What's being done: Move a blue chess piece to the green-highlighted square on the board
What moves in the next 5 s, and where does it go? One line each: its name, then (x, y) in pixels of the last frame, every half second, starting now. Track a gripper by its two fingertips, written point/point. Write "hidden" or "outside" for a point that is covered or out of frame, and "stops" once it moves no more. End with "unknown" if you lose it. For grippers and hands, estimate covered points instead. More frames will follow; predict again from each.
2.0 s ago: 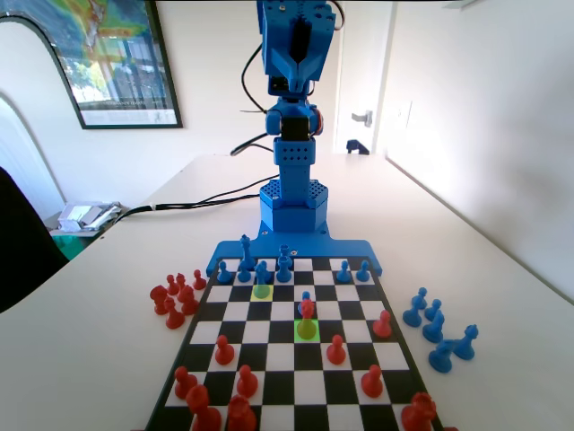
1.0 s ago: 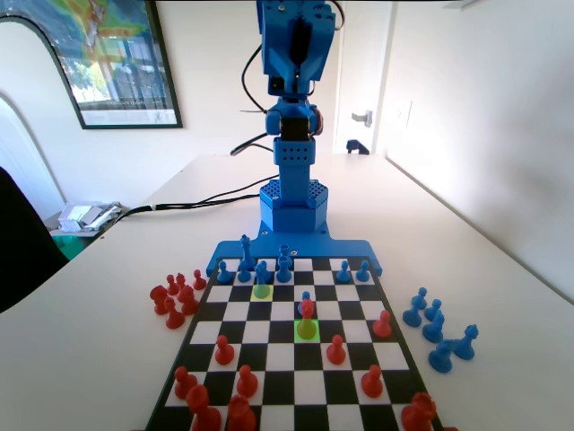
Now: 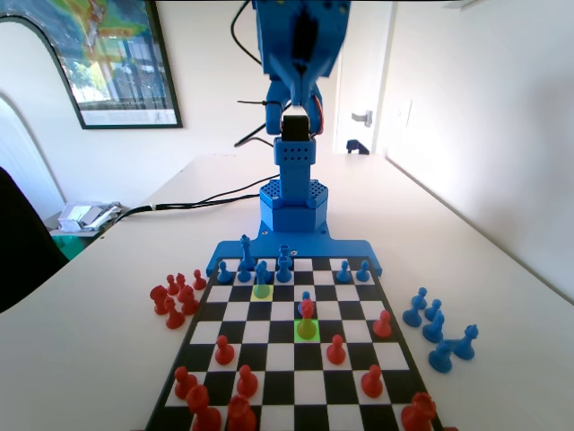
red chess piece: (307, 321) (307, 321) (307, 321) (307, 321) (307, 321) (307, 321) (307, 321) (307, 321) (307, 321) (306, 320) (300, 304)
gripper: (312, 138)/(312, 138) (312, 211)/(311, 212) (320, 268)/(304, 268) (320, 296)/(304, 296) (313, 316)/(296, 316) (315, 325)/(298, 326) (317, 326)/(301, 328) (316, 333)/(301, 334) (316, 335)/(301, 336) (317, 337)/(312, 337) (308, 315)/(303, 316)

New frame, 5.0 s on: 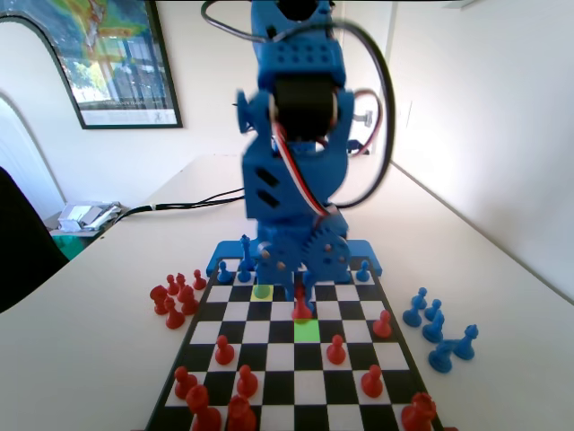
red chess piece: (300, 304) (231, 278) (144, 253) (130, 267) (148, 286) stops
gripper: (308, 315)/(303, 316) (244, 292)/(238, 291) (154, 267)/(150, 266) (142, 271)/(139, 269) (153, 298)/(150, 296) (157, 301)/(152, 298) (180, 278)/(172, 276) (170, 236)/(161, 236) (228, 279)/(215, 277) (274, 288)/(262, 288) (267, 289)/(256, 289)

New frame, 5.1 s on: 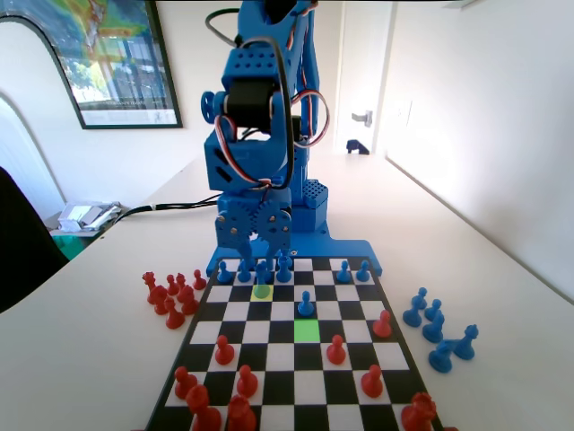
blue chess piece: (261, 283) (261, 283) (261, 283) (261, 283) (263, 283) (263, 284) (278, 296) (303, 310) (304, 314) (305, 319) (307, 321)
gripper: (268, 289)/(257, 289) (266, 292)/(255, 291) (265, 299)/(254, 299) (271, 302)/(260, 302) (271, 299)/(265, 299) (268, 298)/(263, 298) (290, 315)/(284, 315) (316, 335)/(310, 335) (314, 348)/(308, 347) (319, 342)/(313, 342) (318, 344)/(311, 344)

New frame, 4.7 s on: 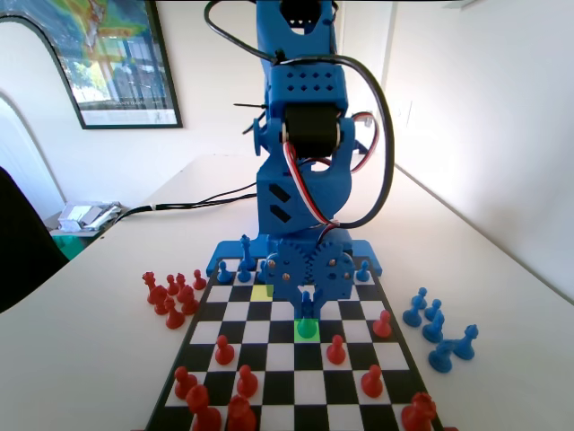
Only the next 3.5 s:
gripper: (319, 344)/(313, 343) (318, 345)/(305, 344) (314, 330)/(301, 329) (296, 290)/(291, 290) (286, 207)/(286, 207) (294, 149)/(294, 149) (302, 124)/(302, 124) (307, 111)/(307, 111)

